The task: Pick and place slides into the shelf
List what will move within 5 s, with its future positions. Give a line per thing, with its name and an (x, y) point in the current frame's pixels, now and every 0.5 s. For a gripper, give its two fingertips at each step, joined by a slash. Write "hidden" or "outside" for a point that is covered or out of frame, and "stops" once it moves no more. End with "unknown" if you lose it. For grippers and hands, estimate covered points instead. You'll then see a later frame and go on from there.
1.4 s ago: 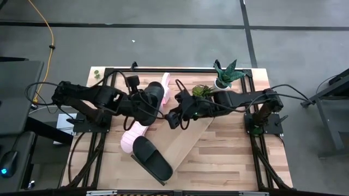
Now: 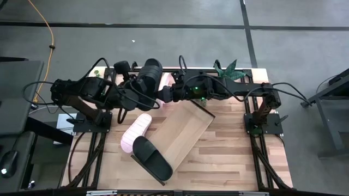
black slide sandal: (148, 84) (150, 84) (151, 84) (153, 82) (158, 82) (168, 95) (165, 129) (166, 142) stops
robot's left gripper: (146, 75)/(146, 75) (147, 75)/(147, 75) (149, 77)/(149, 77) (150, 78)/(150, 78) (146, 71)/(149, 78) (134, 60)/(138, 67) (127, 80)/(128, 85) (130, 93)/(131, 96) (132, 97)/(133, 100) stops
robot's right gripper: (152, 94)/(157, 93) (155, 93)/(161, 93) (152, 91)/(158, 91) (155, 91)/(157, 90) (160, 87)/(162, 86) (173, 105)/(175, 104) (171, 133)/(173, 131) (172, 145)/(173, 143) (170, 146)/(172, 144) (168, 148)/(170, 146) (170, 149)/(174, 144)

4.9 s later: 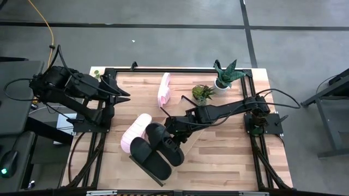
robot's right gripper: (169, 148)/(173, 145) (172, 147)/(177, 142) (175, 143)/(180, 138) (180, 137)/(186, 132) (183, 127)/(184, 126) (180, 130)/(180, 130) (172, 132)/(172, 132) (172, 137)/(172, 137) (173, 140)/(173, 140) (174, 135)/(174, 135) (174, 124)/(174, 124)

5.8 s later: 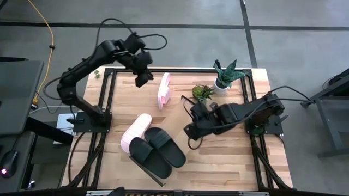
robot's left gripper: (153, 77)/(153, 79) (161, 79)/(162, 81) (163, 84)/(164, 86) (160, 85)/(162, 91) (156, 91)/(161, 96) (155, 93)/(164, 98) (154, 93)/(163, 98) (155, 98)/(164, 103) (156, 97)/(165, 102) (157, 98)/(163, 101) (159, 98)/(161, 100)
robot's right gripper: (194, 118)/(194, 118) (202, 119)/(202, 119) (204, 105)/(204, 105) (204, 104)/(204, 104) (206, 100)/(206, 100) (214, 95)/(218, 90) stops

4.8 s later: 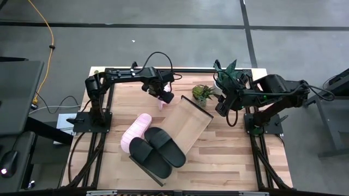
pink slide sandal: (164, 91) (164, 87) (165, 83) (167, 74) (172, 66) (179, 73) (186, 79) (190, 81) (191, 80) (192, 81) (194, 82)
robot's left gripper: (159, 98)/(162, 100) (159, 98)/(160, 98) (157, 93)/(158, 94) (155, 82)/(156, 83) (165, 82)/(166, 82) (172, 88)/(173, 89) (185, 98)/(186, 99) (185, 97)/(186, 98) (185, 97)/(186, 98) (186, 98)/(187, 99) (188, 99)/(189, 100)
robot's right gripper: (214, 95)/(218, 88) (214, 95)/(218, 88) (214, 95)/(219, 88) (212, 92)/(217, 85) (204, 101)/(208, 95) (203, 102)/(203, 100) (201, 103)/(201, 101) stops

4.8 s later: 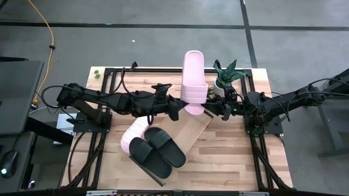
pink slide sandal: (194, 83) (194, 81) (196, 77) (195, 81) (186, 104) (183, 117) (182, 123) (182, 131) stops
robot's left gripper: (188, 100)/(189, 101) (188, 99)/(189, 100) (189, 104)/(191, 107) (179, 106)/(180, 110) (159, 99)/(160, 101) (155, 102)/(156, 104) stops
robot's right gripper: (201, 104)/(200, 101) (200, 102)/(200, 101) (202, 93)/(202, 93) (203, 97)/(203, 97) (198, 118)/(198, 118) (195, 127)/(195, 128) (196, 132)/(197, 132) (195, 140)/(196, 140) (193, 137)/(195, 137) (195, 137)/(197, 137) (199, 134)/(201, 133)

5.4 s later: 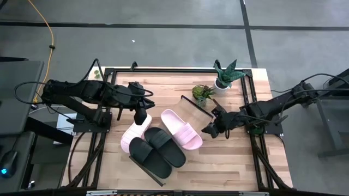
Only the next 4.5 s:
robot's right gripper: (201, 131)/(203, 129) (192, 121)/(192, 120) (183, 117)/(183, 117) (179, 112)/(179, 112) (177, 114)/(177, 114) (173, 118)/(173, 118) (176, 113)/(176, 113) (188, 117)/(188, 117) (190, 121)/(190, 121) (187, 125)/(187, 125)

